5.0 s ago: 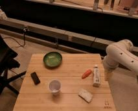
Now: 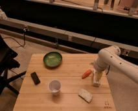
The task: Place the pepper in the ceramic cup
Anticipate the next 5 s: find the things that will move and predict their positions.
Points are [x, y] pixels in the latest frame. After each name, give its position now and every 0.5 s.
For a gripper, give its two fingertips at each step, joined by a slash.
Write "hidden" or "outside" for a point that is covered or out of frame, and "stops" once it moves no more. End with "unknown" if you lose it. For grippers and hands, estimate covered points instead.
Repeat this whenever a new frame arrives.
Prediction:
robot's right gripper: [96, 80]/[91, 66] [95, 80]/[90, 66] [95, 80]/[89, 67] [94, 81]/[89, 67] [94, 81]/[88, 68] [93, 81]/[87, 69] [93, 82]/[87, 69] [91, 81]/[85, 68] [90, 81]/[84, 68] [90, 79]/[84, 68] [90, 79]/[86, 71]

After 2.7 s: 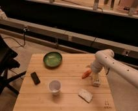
red pepper: [87, 74] [87, 74] [87, 74] [87, 74] [87, 74] [86, 74] [83, 74] [81, 74] [78, 74] [76, 73] [74, 73]
robot's right gripper: [93, 81]/[87, 69] [93, 82]/[86, 69] [91, 81]/[85, 68] [90, 80]/[84, 68] [91, 80]/[85, 68] [89, 78]/[86, 73] [88, 76]/[86, 72] [87, 73]/[86, 73] [85, 72]/[85, 71] [83, 70]/[83, 69] [81, 69]/[81, 69]

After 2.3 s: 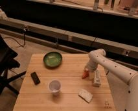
red pepper: [86, 74] [84, 74] [82, 74] [79, 74] [77, 74] [74, 73] [72, 73] [70, 73] [67, 73] [65, 73] [63, 73]
robot's right gripper: [90, 79]/[86, 71] [89, 78]/[86, 72] [87, 74]/[86, 73] [86, 72]/[85, 71] [84, 71]/[84, 70] [82, 69]/[81, 69] [78, 69]/[77, 68] [73, 69]/[72, 69] [69, 71]/[68, 70] [67, 71]/[66, 71] [65, 73]/[64, 72]

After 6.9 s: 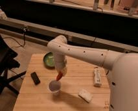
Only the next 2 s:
red pepper: [60, 76] [59, 79] [58, 81] [56, 83] [54, 85]
robot's right gripper: [62, 75]/[61, 75] [61, 77]/[60, 76] [62, 81]/[57, 79] [64, 84]/[53, 79] [64, 85]/[52, 80]

